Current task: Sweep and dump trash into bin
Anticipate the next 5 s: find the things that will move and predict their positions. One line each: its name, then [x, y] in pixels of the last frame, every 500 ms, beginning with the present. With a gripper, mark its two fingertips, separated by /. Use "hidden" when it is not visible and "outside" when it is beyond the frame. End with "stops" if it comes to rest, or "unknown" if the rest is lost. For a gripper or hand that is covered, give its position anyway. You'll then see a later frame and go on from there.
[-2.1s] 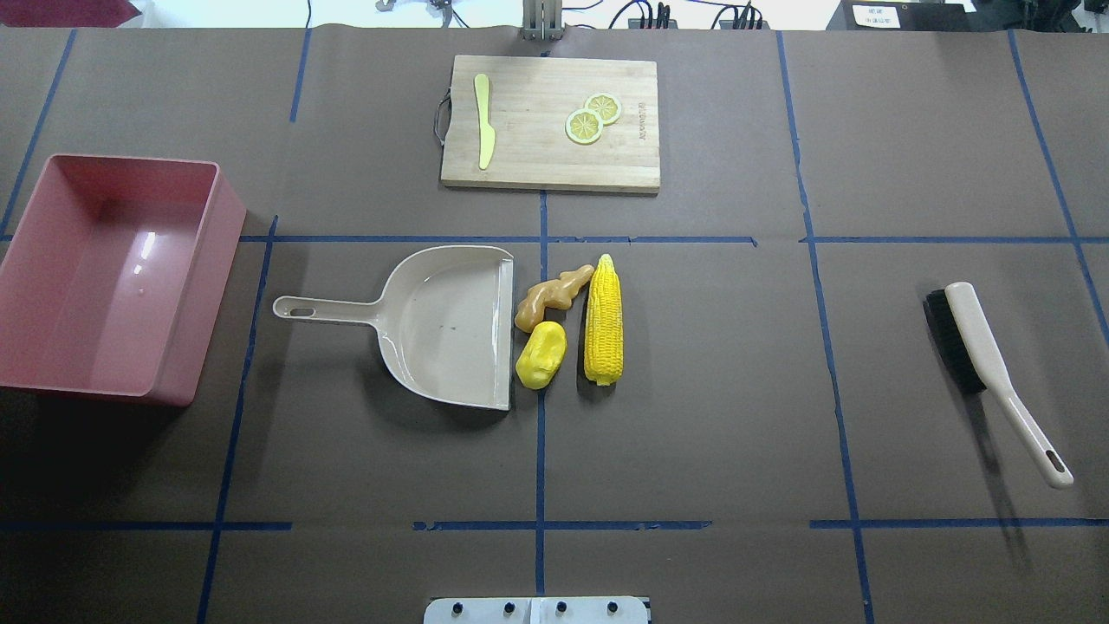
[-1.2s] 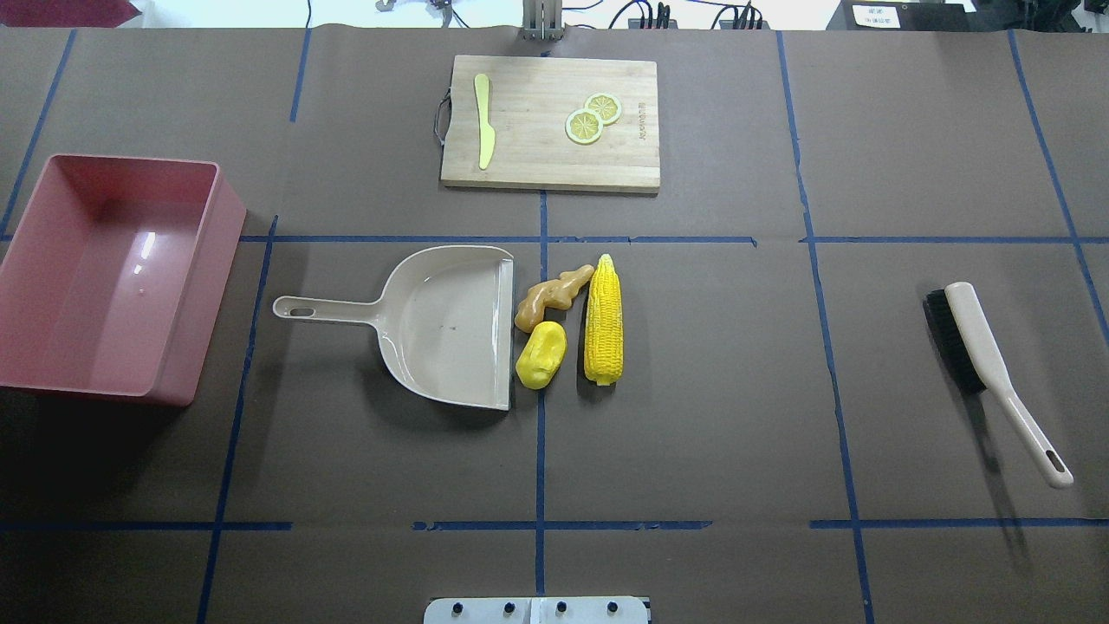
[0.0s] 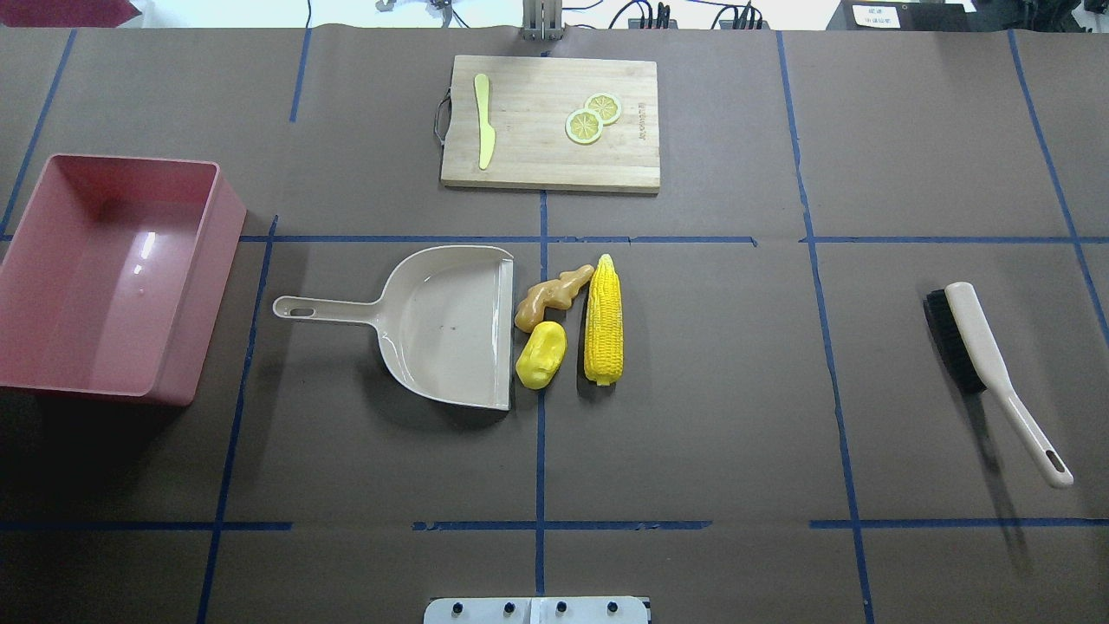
robot's left gripper: outside outside outside outside [42, 155]/[92, 209] [149, 203]/[184, 261] [194, 194]/[210, 261] [214, 207]/[220, 273] [224, 206]/[225, 272] [227, 208]/[226, 273] [234, 213]/[230, 277]
robot's right gripper: outside outside outside outside outside [1049, 274]/outside [1001, 337]/[1066, 344] [973, 390]/[1040, 394] [976, 419]/[1043, 421] [984, 426]/[1030, 427] [1004, 429]/[1024, 430]

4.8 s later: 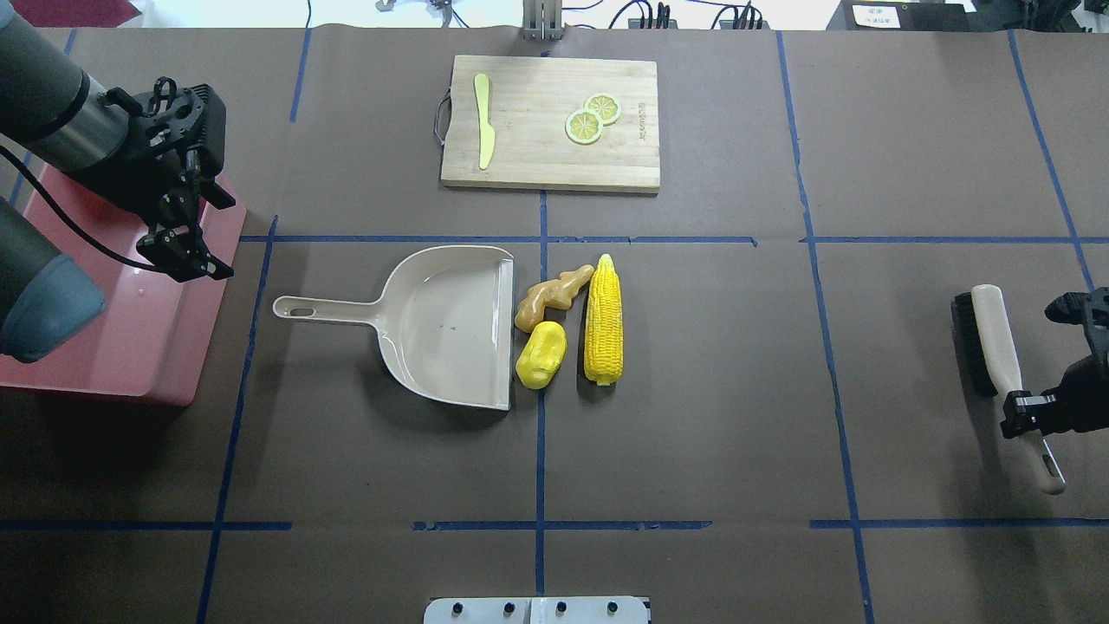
hand brush with black bristles: [1002, 373] [999, 354] [997, 336] [994, 321] [993, 315] [994, 311] [996, 309] [998, 309] [984, 302] [943, 292] [878, 288]
robot's left gripper: [229, 212]/[227, 276] [252, 224]/[244, 287] [302, 252]/[290, 314] [332, 260]/[320, 319] [341, 280]/[329, 338] [341, 283]/[331, 341] [343, 293]/[335, 352] [343, 309]/[338, 352] [329, 312]/[328, 333] [328, 297]/[327, 318] [330, 315]/[328, 337]
robot's right gripper: [1001, 431]/[1021, 432] [1007, 416]/[1027, 418] [998, 395]/[1017, 396] [990, 384]/[1009, 385] [989, 379]/[1008, 380] [990, 375]/[1009, 376] [992, 373]/[1011, 375] [993, 372]/[1012, 374] [982, 368]/[1001, 370] [945, 358]/[964, 360] [874, 343]/[894, 345]

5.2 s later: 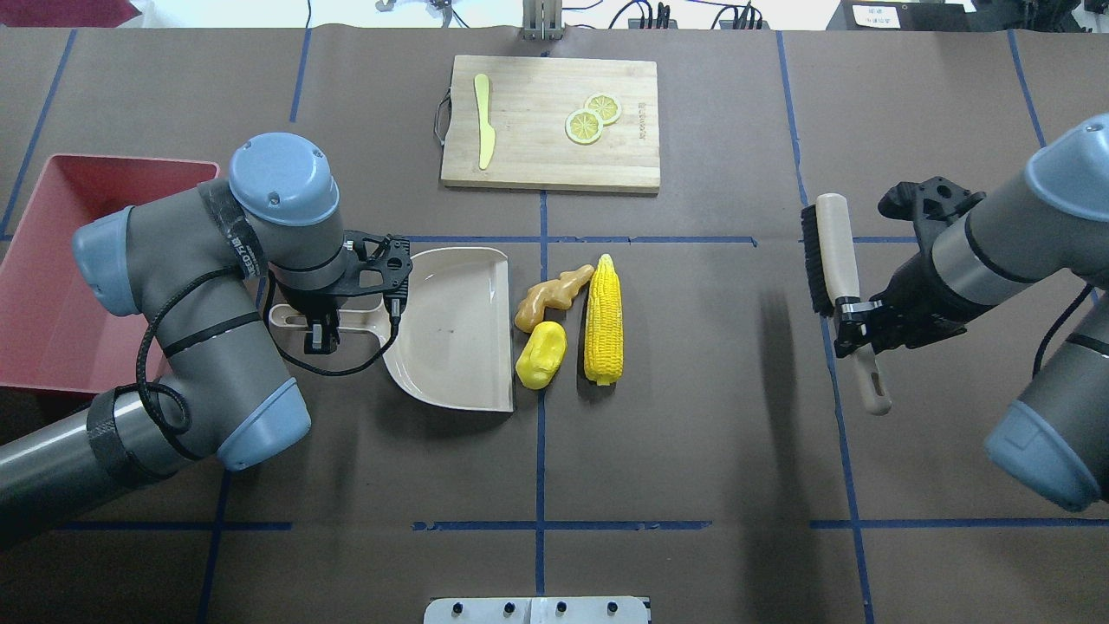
beige dustpan: [428, 326] [430, 326] [432, 327] [434, 328] [435, 328] [435, 328] [435, 328] [439, 328] [446, 328] [453, 327] [458, 318]
hand brush with black bristles: [842, 288] [789, 310] [737, 333] [684, 354] [617, 363] [540, 362] [501, 364] [497, 367] [502, 365] [506, 359] [524, 333]
yellow corn cob: [603, 324] [603, 324] [603, 324] [603, 324] [575, 323] [518, 319] [490, 315] [490, 315] [497, 314] [504, 309] [508, 297]
brown ginger root: [551, 296] [551, 296] [551, 296] [551, 296] [537, 286] [504, 268] [479, 265] stops
lumpy yellow toy vegetable: [541, 354] [541, 354] [541, 354] [541, 354] [517, 357] [465, 361] [430, 359] [432, 360] [438, 361] [446, 359] [451, 349]
robot's left gripper: [333, 321]/[331, 343] [335, 322]/[333, 344] [337, 323]/[335, 344] [337, 319]/[336, 340] [338, 318]/[336, 339] [340, 318]/[338, 339] [340, 318]/[339, 339] [345, 320]/[343, 342] [354, 325]/[352, 346] [366, 330]/[364, 350] [368, 320]/[366, 340]
robot's right gripper: [835, 352]/[855, 353] [757, 385]/[778, 384] [734, 404]/[755, 401] [689, 417]/[708, 413] [630, 426]/[648, 421] [548, 420]/[567, 415] [516, 427]/[536, 422] [510, 432]/[530, 428] [512, 428]/[532, 423] [512, 420]/[533, 416] [517, 396]/[539, 392]

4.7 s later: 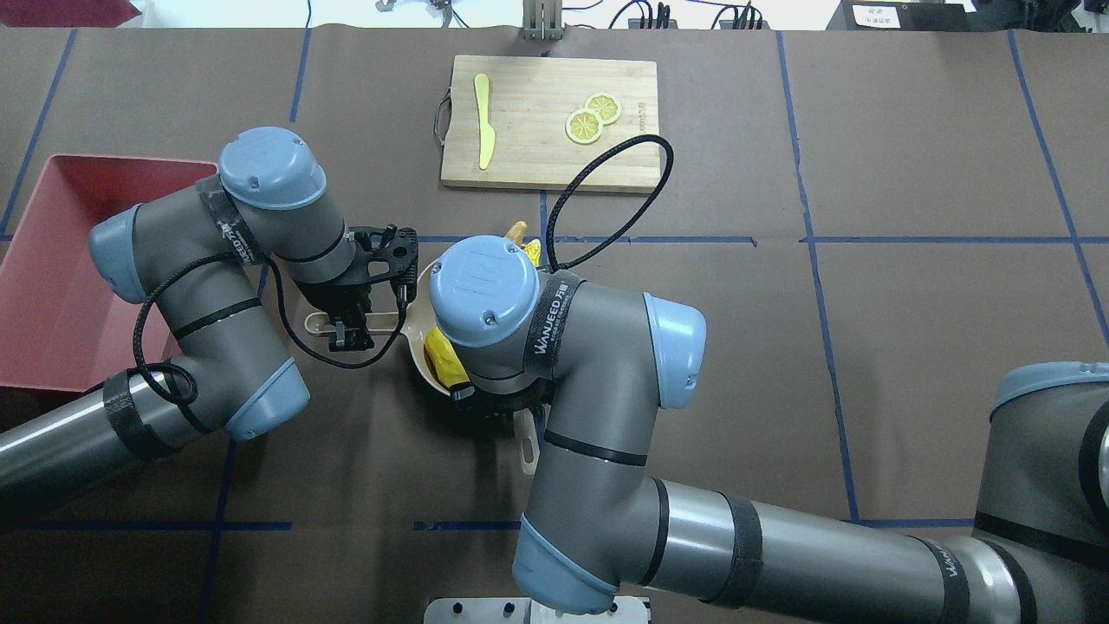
beige dustpan: [456, 326] [459, 313] [457, 282] [444, 243] [331, 182] [173, 134] [66, 103] [0, 103] [0, 130] [0, 156] [0, 201]
hand brush with black bristles: [508, 355] [534, 319] [618, 274] [706, 229] [785, 186] [882, 174] [920, 184] [954, 202] [975, 240] [997, 278] [1007, 296]
yellow corn cob: [506, 307] [509, 291] [507, 257] [492, 214] [377, 145] [217, 82] [83, 64] hidden hidden hidden hidden
brown ginger root: [490, 257] [476, 263] [470, 231] [454, 186] [336, 126] [175, 76] hidden hidden hidden hidden hidden
lumpy yellow toy vegetable: [449, 357] [452, 344] [450, 315] [435, 279] [316, 227] [166, 177] hidden hidden hidden hidden hidden
robot's left gripper: [368, 327]/[367, 347] [369, 318]/[368, 338] [372, 312]/[370, 331] [344, 266]/[344, 286] [220, 224]/[218, 246] [45, 194]/[45, 217] outside outside outside outside outside
robot's right gripper: [511, 416]/[532, 412] [531, 382]/[554, 378] [591, 341]/[615, 339] [703, 306]/[727, 303] [782, 265]/[805, 262] [889, 253]/[911, 248] [936, 260]/[959, 257] [953, 277]/[976, 274] [985, 323]/[1008, 322] [1005, 357]/[1027, 356] [1007, 361]/[1029, 361]

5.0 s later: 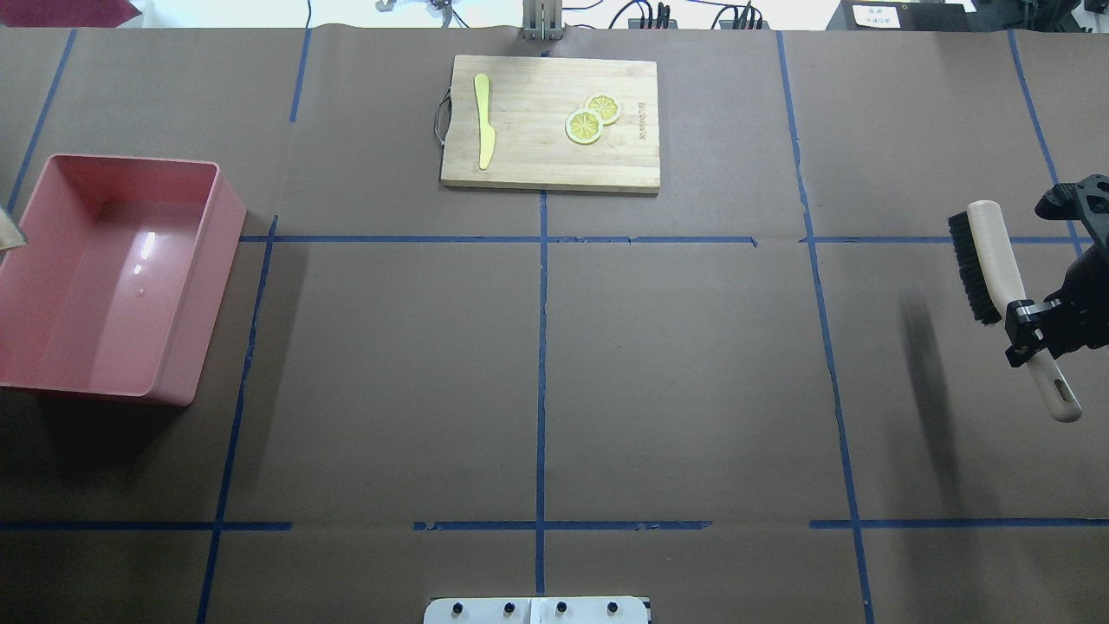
beige dustpan: [0, 201] hidden hidden hidden [3, 186] [24, 156] [47, 130] [77, 127] [118, 153] [252, 215] [332, 261]
hand brush with black bristles: [1007, 296] [1005, 296] [1003, 297] [1007, 308] [1022, 332] [1017, 350] [1012, 364] [1004, 366] [993, 367] stops
lumpy yellow toy vegetable: hidden hidden [39, 279] [126, 347] [135, 328] [135, 328] [135, 328] [135, 328] [135, 328] [135, 328] hidden
robot's left gripper: outside outside outside outside outside outside outside outside outside [134, 235]/[134, 262] [247, 268]/[244, 293]
robot's right gripper: [1007, 361]/[1029, 361] [1006, 362]/[1028, 361] [1004, 362]/[1026, 361] [1010, 372]/[1031, 371] [1025, 393]/[1044, 393] [1029, 407]/[1049, 407] [1018, 427]/[1037, 427] [1010, 428]/[1031, 428] [984, 411]/[1046, 409] [1003, 320]/[1069, 323] [1026, 257]/[1093, 262]

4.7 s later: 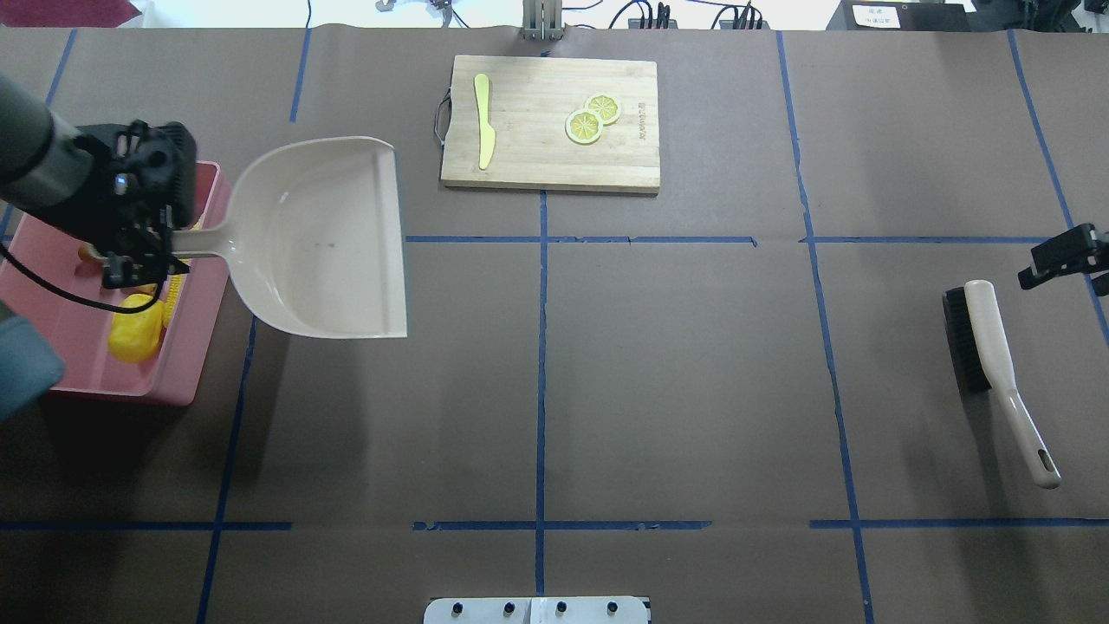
beige dustpan: [303, 239] [349, 274] [395, 309] [424, 334] [435, 344] stops
robot's left gripper: [182, 246]/[181, 272] [277, 287]/[273, 310] [309, 303]/[306, 325] [326, 319]/[322, 341] [340, 332]/[337, 353] [342, 333]/[338, 356] [343, 320]/[336, 366] [327, 288]/[320, 353] [206, 209]/[211, 283] outside/[8, 229] outside
robot's right gripper: [1016, 285]/[1083, 290] [1028, 251]/[1096, 257] [1030, 250]/[1097, 255] [1031, 253]/[1098, 259] [1031, 254]/[1098, 261] [1031, 254]/[1098, 260] [1030, 253]/[1097, 259] [1029, 251]/[1096, 257] [1026, 248]/[1093, 254] [1027, 243]/[1095, 248] [1041, 236]/outside

